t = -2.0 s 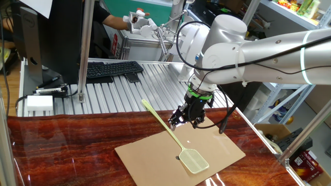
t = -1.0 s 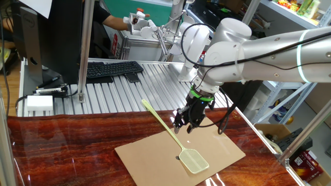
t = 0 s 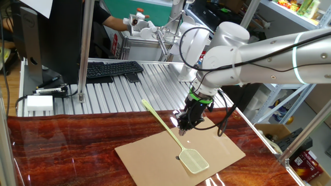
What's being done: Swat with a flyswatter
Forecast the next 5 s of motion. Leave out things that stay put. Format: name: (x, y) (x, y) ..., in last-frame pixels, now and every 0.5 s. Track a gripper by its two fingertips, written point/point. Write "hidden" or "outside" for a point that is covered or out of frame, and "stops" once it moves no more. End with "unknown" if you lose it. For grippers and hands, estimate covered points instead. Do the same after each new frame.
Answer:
gripper: (180, 135)/(180, 135) (179, 135)/(179, 135) (177, 130)/(177, 130) (175, 127)/(175, 127) (174, 123)/(174, 123) (173, 120)/(173, 120) stops

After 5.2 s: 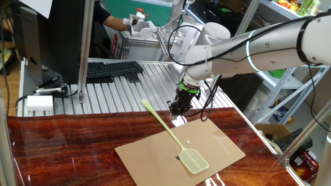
gripper: (173, 120)/(173, 120) (172, 120)/(172, 120) (172, 120)/(172, 120) (173, 121)/(173, 121) (172, 120)/(172, 120) (172, 121)/(172, 121) (171, 121)/(171, 121) (168, 119)/(168, 119) (166, 118)/(166, 118) (164, 116)/(164, 116) (163, 116)/(163, 116)

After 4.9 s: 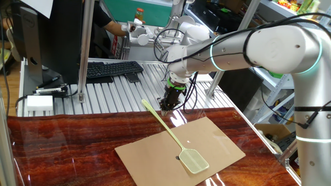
gripper: (163, 116)/(163, 116) (159, 115)/(159, 115) (159, 114)/(159, 114) (157, 114)/(160, 114) (155, 114)/(161, 113) (155, 114)/(162, 113) (156, 115)/(161, 114) stops

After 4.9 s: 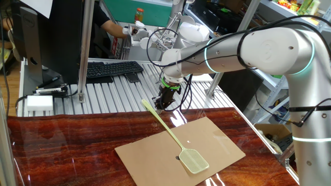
light green flyswatter: (181, 145) (181, 145) (181, 145) (181, 145) (181, 145) (181, 145) (181, 145) (179, 146) (176, 147) stops
gripper: (158, 114)/(158, 114) (158, 114)/(158, 114) (155, 113)/(157, 112) (154, 113)/(157, 113) (153, 113)/(156, 113) (150, 113)/(157, 112) (149, 114)/(156, 113) (149, 114)/(155, 114) (151, 114)/(154, 114) (150, 113)/(153, 113) (151, 110)/(154, 109)

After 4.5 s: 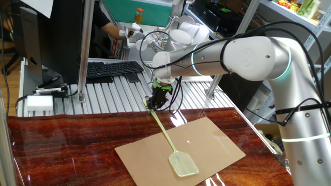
light green flyswatter: (174, 148) (174, 147) (175, 146) (176, 145) (176, 144) (177, 143) (177, 143) (177, 143) (176, 143) (174, 140) (172, 136)
gripper: (151, 114)/(154, 113) (151, 111)/(154, 111) (152, 108)/(155, 107) (154, 105)/(157, 105) (156, 102)/(159, 102) (158, 101)/(161, 101) (158, 99)/(161, 99) (158, 100)/(161, 99) (158, 98)/(161, 98) (159, 94)/(162, 94) (157, 90)/(160, 90)

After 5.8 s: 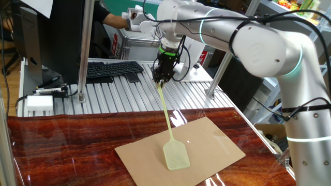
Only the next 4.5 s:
light green flyswatter: (171, 135) (172, 134) (173, 132) (172, 132) (171, 134) (170, 134) (170, 135) (172, 131) (174, 129) (175, 125)
gripper: (158, 89)/(161, 89) (157, 86)/(161, 85) (158, 85)/(161, 84) (158, 85)/(161, 85) (156, 87)/(160, 86) (155, 87)/(158, 87) (156, 87)/(160, 87) (158, 82)/(161, 82) (161, 79)/(164, 79) (161, 76)/(164, 76)

